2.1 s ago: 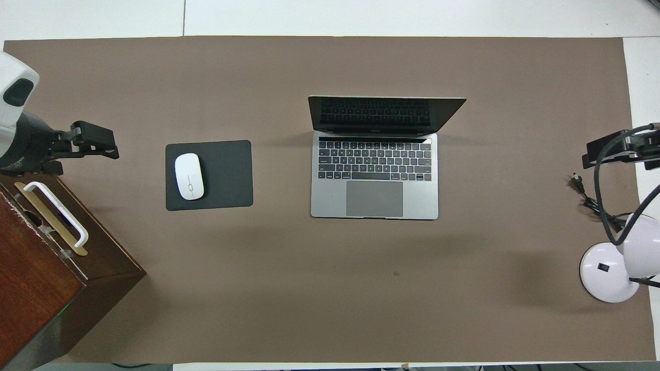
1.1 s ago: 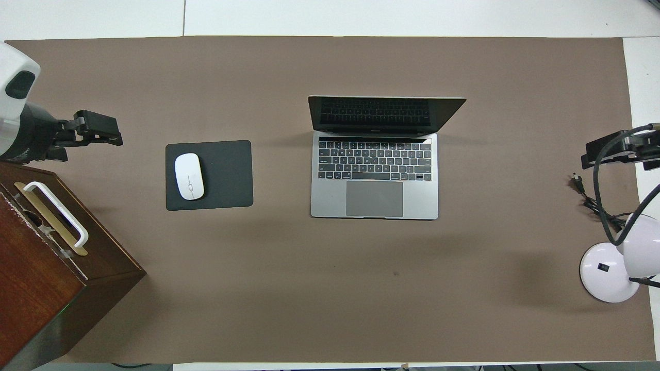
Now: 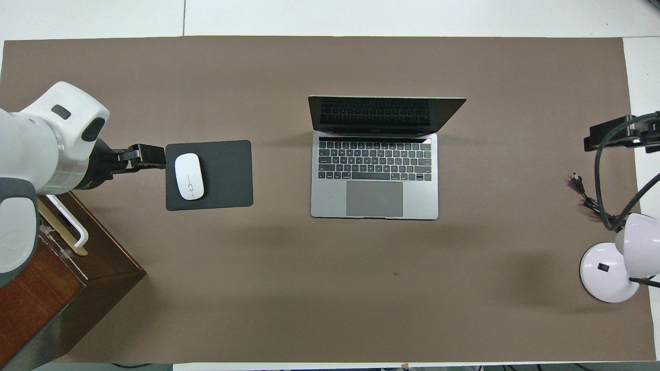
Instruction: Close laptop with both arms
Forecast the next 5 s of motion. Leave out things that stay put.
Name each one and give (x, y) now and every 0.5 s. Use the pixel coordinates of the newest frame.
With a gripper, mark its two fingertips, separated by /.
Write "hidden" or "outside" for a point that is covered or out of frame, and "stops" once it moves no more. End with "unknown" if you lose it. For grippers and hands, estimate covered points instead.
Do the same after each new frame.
robot's left gripper: (159, 161)/(110, 172) (164, 163)/(125, 182) (178, 179)/(177, 180) (210, 180)/(210, 180) (262, 176)/(262, 176) (292, 184)/(292, 184) (313, 193)/(313, 194) (316, 196)/(316, 197) stops
robot's right gripper: (646, 146)/(589, 144) (642, 101)/(589, 97) (619, 63)/(571, 60) (562, 53)/(541, 53) (509, 55)/(508, 55) (472, 57)/(472, 57) (434, 65)/(433, 65) (419, 71)/(418, 71) (417, 77)/(417, 77) (415, 90)/(415, 90) (419, 106)/(418, 106)

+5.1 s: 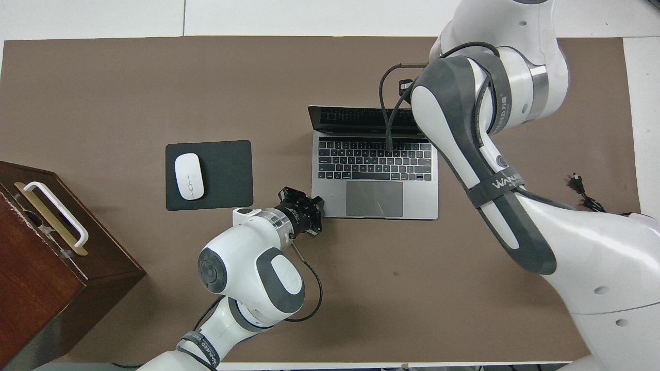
robot's right gripper: (419, 107)/(418, 107) (421, 127)/(420, 127) (423, 143)/(423, 143) (421, 156)/(421, 156) (423, 165)/(423, 165) (424, 174)/(424, 174) (426, 183)/(426, 183) (427, 188)/(426, 188) (425, 191)/(425, 191) (425, 194)/(424, 194) (423, 196)/(423, 196)

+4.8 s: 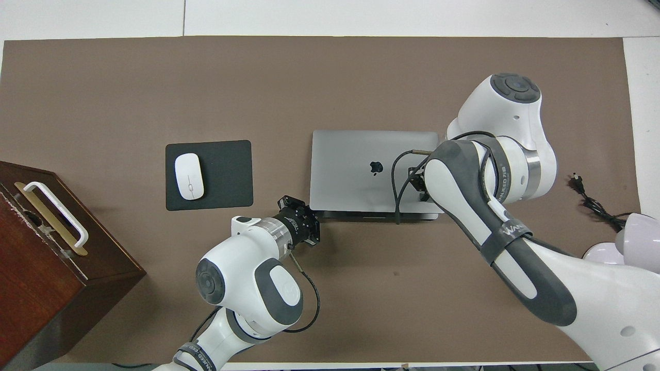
robot's left gripper: (316, 206)/(316, 206) (316, 206)/(316, 206) (316, 206)/(316, 206) (316, 206)/(316, 206) (316, 206)/(316, 206) (316, 206)/(316, 206) (316, 206)/(316, 206) (306, 202)/(306, 202) (290, 188)/(290, 188) (258, 154)/(258, 154) (228, 117)/(228, 118)
robot's right gripper: (423, 195)/(423, 195) (423, 196)/(423, 196) (422, 198)/(422, 198) (422, 198)/(422, 198) (422, 198)/(421, 198) (426, 197)/(426, 197) (454, 184)/(453, 184) (510, 150)/(510, 150) (569, 126)/(565, 126) (627, 121)/(577, 121) outside/(618, 131)

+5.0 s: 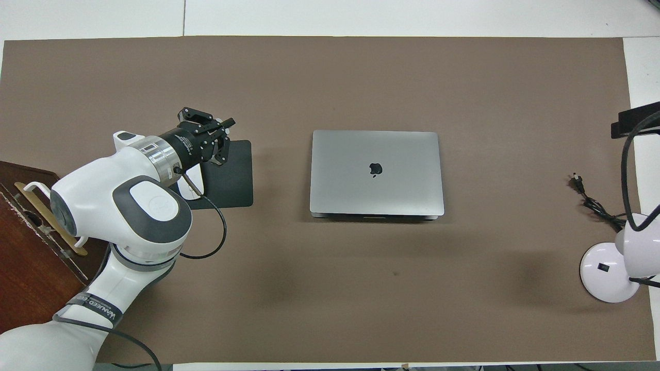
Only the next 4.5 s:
robot's left gripper: (228, 118)/(228, 119) (200, 91)/(200, 91) (176, 117)/(175, 117) (141, 137)/(137, 138) (119, 141)/(78, 146) (117, 167)/(69, 173) (117, 169)/(70, 175) (115, 173)/(67, 179) (116, 173)/(67, 179) (111, 167)/(62, 173)
robot's right gripper: outside/(617, 130) outside/(618, 163) outside/(612, 155) outside/(614, 140) outside/(619, 138) outside/(622, 139) outside/(629, 150) outside/(626, 161) outside/(626, 161) outside/(619, 162)

